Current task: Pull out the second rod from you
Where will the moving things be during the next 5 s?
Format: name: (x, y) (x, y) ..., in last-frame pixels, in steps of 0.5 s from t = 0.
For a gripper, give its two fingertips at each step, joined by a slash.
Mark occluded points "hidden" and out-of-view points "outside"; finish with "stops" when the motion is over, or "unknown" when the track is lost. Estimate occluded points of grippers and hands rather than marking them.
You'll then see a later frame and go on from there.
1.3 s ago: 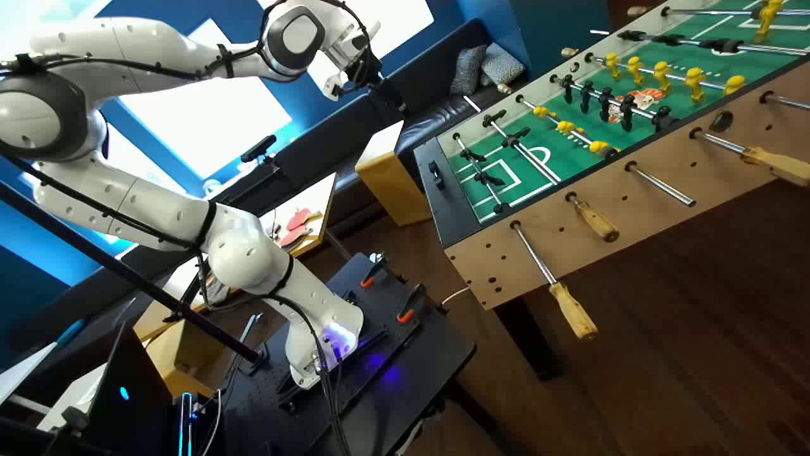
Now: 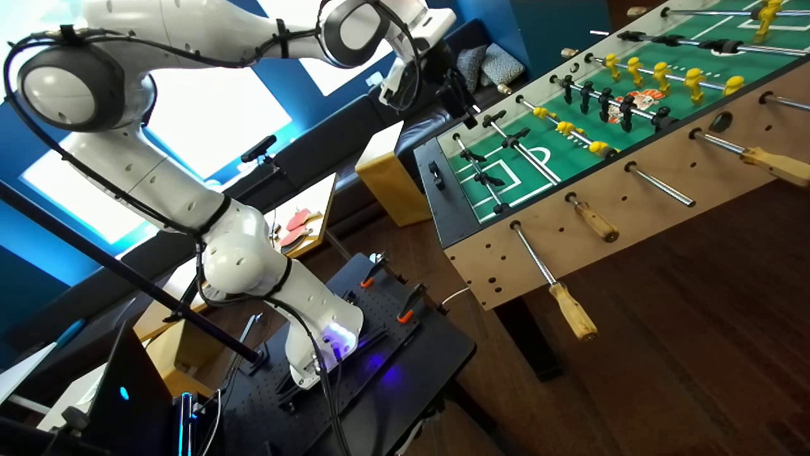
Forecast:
gripper: (474, 123)/(472, 104) (522, 159)/(533, 132) (524, 162)/(534, 135) (533, 173)/(553, 141) (545, 200)/(577, 171) (550, 206)/(583, 178) (553, 221)/(587, 195) (565, 223)/(600, 198) (579, 224)/(614, 199) (580, 225)/(613, 201) (588, 226)/(607, 213)

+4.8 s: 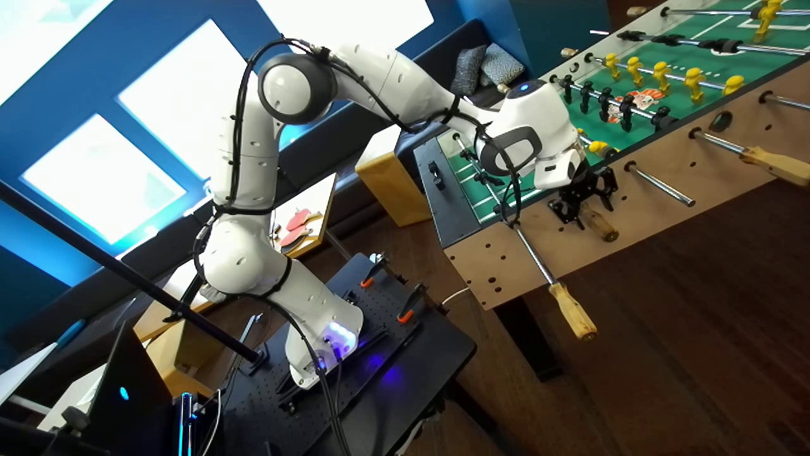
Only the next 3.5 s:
foosball rod with wooden handle: (547, 174) (551, 178) (558, 185) (577, 201) (595, 219) (612, 235) (629, 251) (639, 260)
gripper: (583, 226)/(610, 208) (589, 226)/(603, 217) (604, 242)/(620, 233) (628, 267)/(646, 257) (652, 291)/(674, 282) (680, 319)/(705, 311) (704, 344)/(733, 337) (714, 354)/(744, 346)

